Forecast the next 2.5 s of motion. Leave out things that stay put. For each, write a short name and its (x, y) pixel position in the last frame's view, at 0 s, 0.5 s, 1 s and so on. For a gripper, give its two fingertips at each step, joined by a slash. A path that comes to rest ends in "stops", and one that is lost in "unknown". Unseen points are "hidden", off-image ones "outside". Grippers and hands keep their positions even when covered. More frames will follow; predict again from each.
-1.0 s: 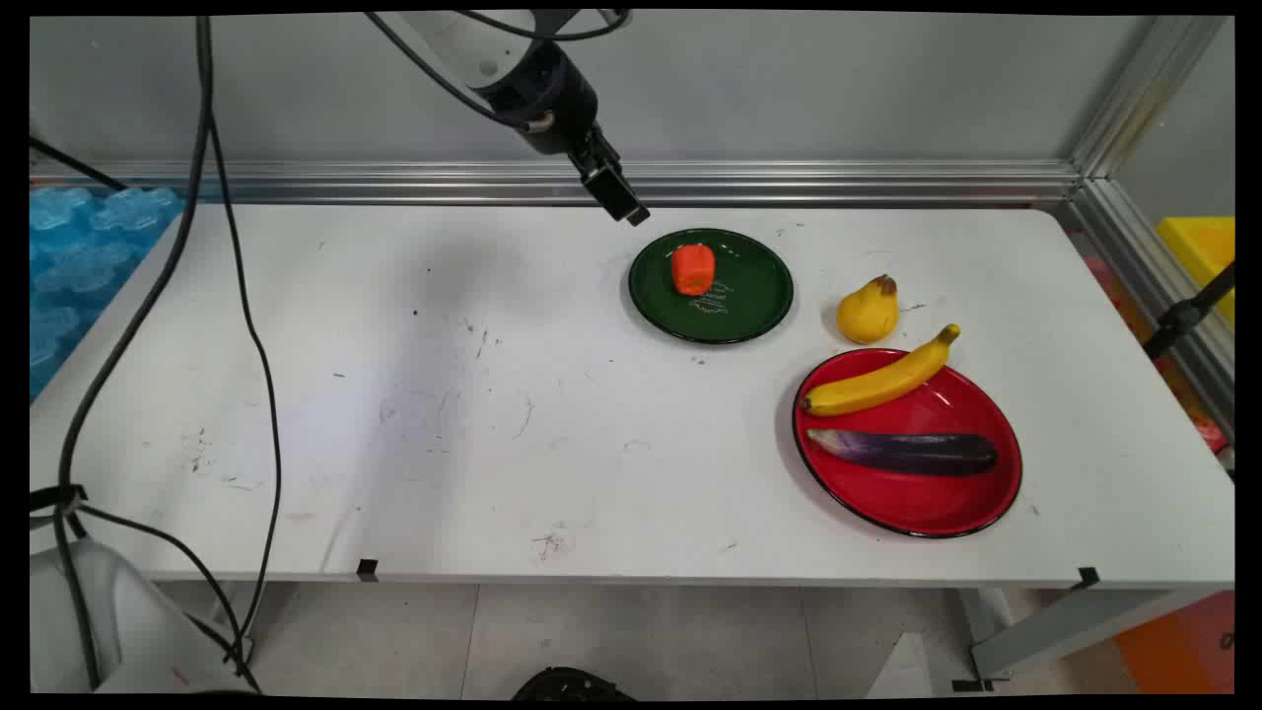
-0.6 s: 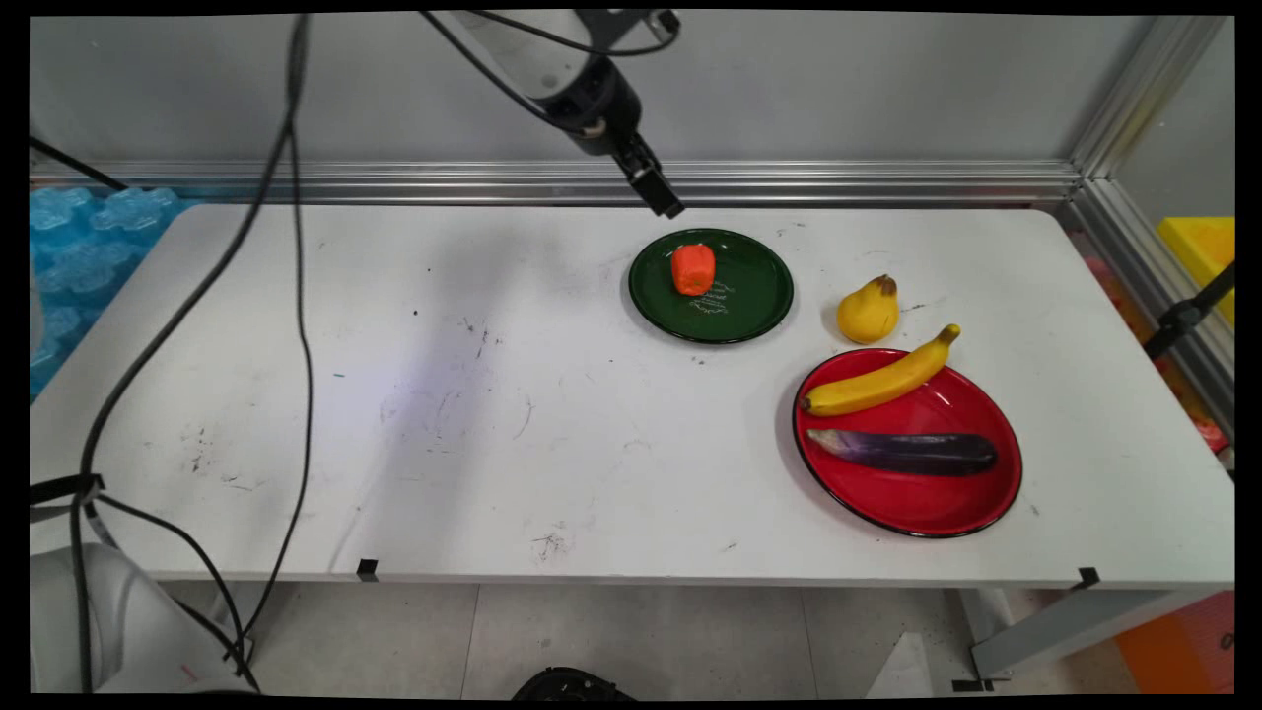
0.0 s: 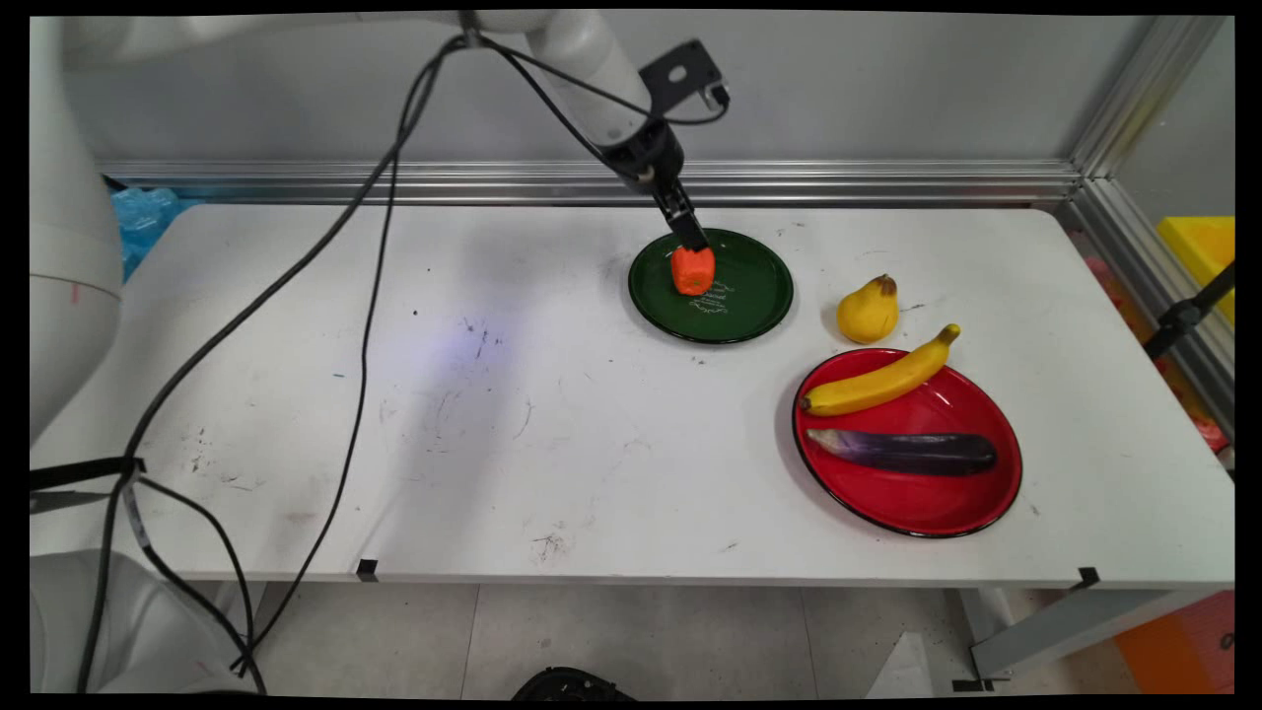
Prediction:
orange bell pepper: (692, 270) (692, 270) (692, 270) (691, 266) (696, 284) (709, 335)
black robot gripper: (696, 248)/(702, 243) (702, 282)/(700, 264) (696, 288)/(694, 262) (689, 289)/(692, 264) (690, 312)/(696, 284) (703, 366)/(709, 335)

